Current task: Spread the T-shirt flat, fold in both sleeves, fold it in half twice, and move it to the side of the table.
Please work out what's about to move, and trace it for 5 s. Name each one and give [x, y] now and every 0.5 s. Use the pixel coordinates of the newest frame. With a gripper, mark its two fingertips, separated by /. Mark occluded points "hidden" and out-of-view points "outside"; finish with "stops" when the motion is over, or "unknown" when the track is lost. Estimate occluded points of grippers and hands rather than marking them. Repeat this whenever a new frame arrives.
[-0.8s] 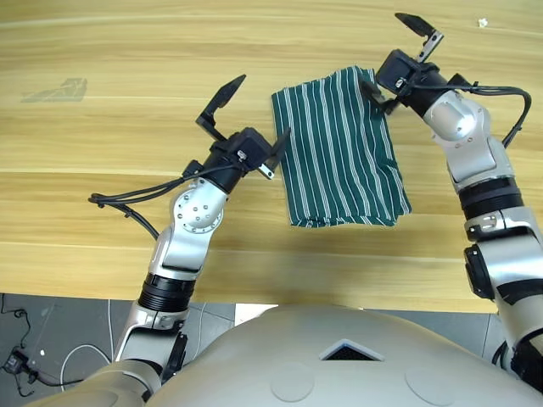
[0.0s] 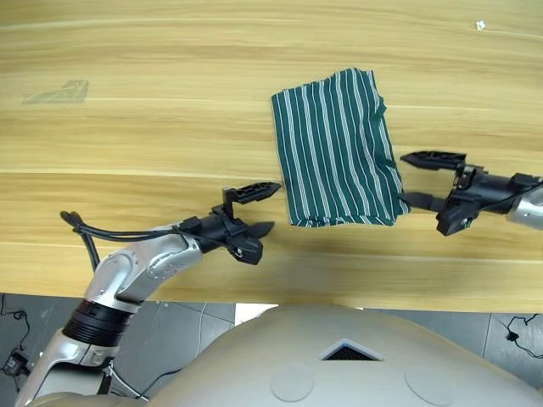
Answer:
green striped T-shirt: [339, 152] [340, 153] [340, 155] [341, 155] [341, 155] [340, 154] [333, 157] [324, 166] [322, 195] [321, 207] [320, 193]
left gripper: [281, 186]/[274, 223] [296, 184]/[288, 221] [306, 182]/[297, 220] [309, 179]/[298, 217] [307, 187]/[298, 216] [303, 199]/[298, 214] [292, 213]/[289, 221] [277, 226]/[274, 231] [261, 233]/[259, 238] [241, 212]/[245, 219] [214, 150]/[235, 161]
right gripper: [400, 158]/[399, 197] [393, 161]/[391, 200] [396, 165]/[394, 206] [415, 172]/[414, 215] [411, 179]/[412, 214] [401, 186]/[404, 212] [394, 187]/[398, 202] [391, 188]/[395, 194] [397, 212]/[399, 220] [393, 208]/[391, 222] [374, 163]/[365, 190]

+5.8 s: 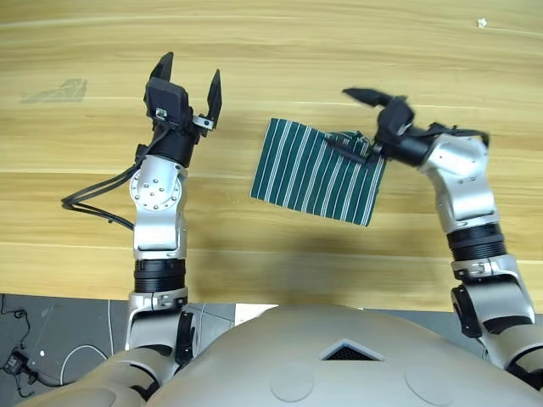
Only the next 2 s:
green striped T-shirt: [319, 172] [325, 143] [371, 139] [428, 141] [485, 142]
left gripper: [172, 52]/[218, 69] [192, 61]/[238, 77] [188, 57]/[236, 71] [178, 49]/[229, 61] [168, 42]/[221, 52]
right gripper: [343, 91]/[324, 139] [331, 82]/[316, 124] [361, 65]/[336, 97] [401, 46]/[363, 67] [442, 28]/[389, 37]

